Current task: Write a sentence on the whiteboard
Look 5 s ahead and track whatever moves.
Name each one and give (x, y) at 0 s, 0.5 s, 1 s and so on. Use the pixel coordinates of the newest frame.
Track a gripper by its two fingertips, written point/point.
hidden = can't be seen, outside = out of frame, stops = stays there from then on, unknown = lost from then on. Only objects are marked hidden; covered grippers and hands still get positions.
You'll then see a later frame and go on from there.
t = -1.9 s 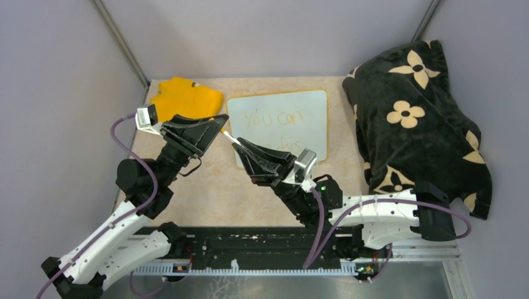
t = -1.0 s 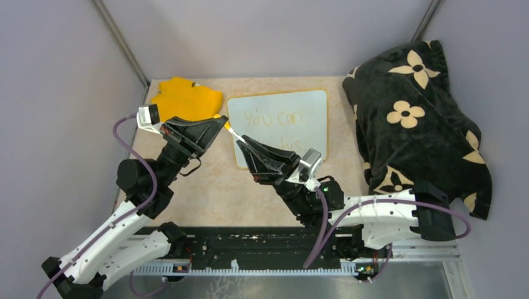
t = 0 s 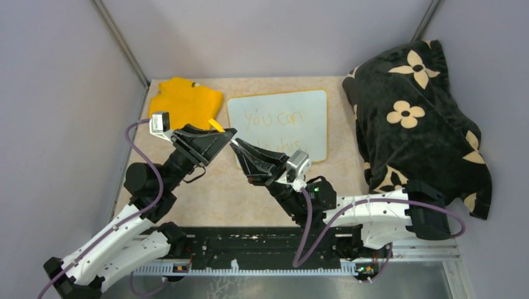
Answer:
white marker with yellow cap: (233, 140) (234, 139) (234, 138) (234, 137) (233, 136) (232, 142) (246, 164) (243, 168) (244, 170) stops
robot's left gripper: (235, 129)/(232, 132) (229, 129)/(226, 134) (233, 129)/(231, 131) (233, 130)/(233, 130) (229, 130)/(229, 130) (233, 138)/(233, 138) (248, 161)/(248, 161) (246, 166)/(246, 166) (244, 159)/(245, 174) (246, 156)/(246, 160) (251, 160)/(251, 160)
robot's right gripper: (234, 140)/(236, 138) (236, 140)/(238, 138) (236, 139)/(238, 137) (236, 139)/(239, 137) (237, 151)/(251, 136) (274, 164)/(286, 148) (245, 183)/(256, 166) (242, 180)/(246, 173) (243, 182)/(244, 181) stops

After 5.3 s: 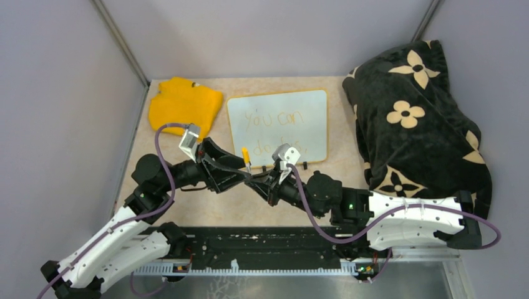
white marker with yellow cap: (249, 168) (248, 167) (247, 167) (244, 167) (237, 165) (228, 167) (207, 164) (215, 170) stops
robot's left gripper: (250, 162)/(250, 174) (250, 166)/(251, 173) (252, 169)/(252, 169) (250, 168)/(250, 168) (240, 166)/(240, 166) (229, 167)/(229, 167) (208, 164)/(208, 164) (216, 170)/(216, 170) stops
robot's right gripper: (247, 178)/(248, 177) (246, 177)/(247, 176) (245, 180)/(246, 179) (238, 192)/(252, 173) (248, 181)/(269, 163) (268, 173)/(292, 162) (289, 166)/(314, 160) (292, 166)/(316, 160) (287, 170)/(311, 162) stops

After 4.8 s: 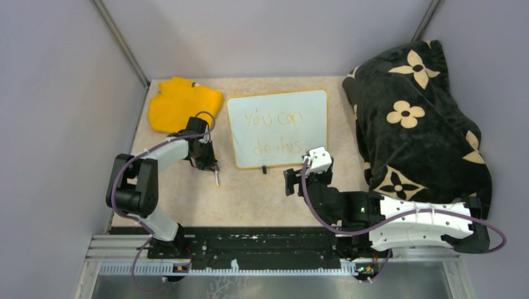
robot's left gripper: (216, 170)/(218, 169) (214, 169)/(222, 167) (212, 167)/(223, 164) (211, 165)/(224, 161) (207, 154)/(223, 149) (199, 145)/(217, 140) (209, 145)/(231, 144) (203, 154)/(224, 144) (209, 113)/(232, 111) (194, 85)/(220, 87) (186, 91)/(214, 94)
robot's right gripper: (285, 170)/(310, 163) (284, 172)/(308, 164) (282, 173)/(306, 165) (279, 174)/(307, 165) (276, 159)/(306, 153) (254, 141)/(284, 135) (286, 118)/(315, 120) (297, 124)/(326, 127) (303, 88)/(332, 95) (302, 90)/(340, 90) (315, 110)/(350, 111)

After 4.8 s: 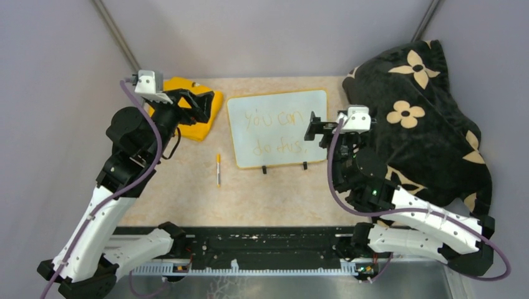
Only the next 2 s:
robot's left gripper: (184, 90)/(212, 92) (189, 92)/(216, 95) (191, 73)/(218, 76) (182, 61)/(209, 65) (178, 63)/(204, 67)
robot's right gripper: (314, 111)/(349, 112) (320, 113)/(355, 114) (318, 109)/(352, 107) (317, 96)/(352, 93) (317, 97)/(352, 93)

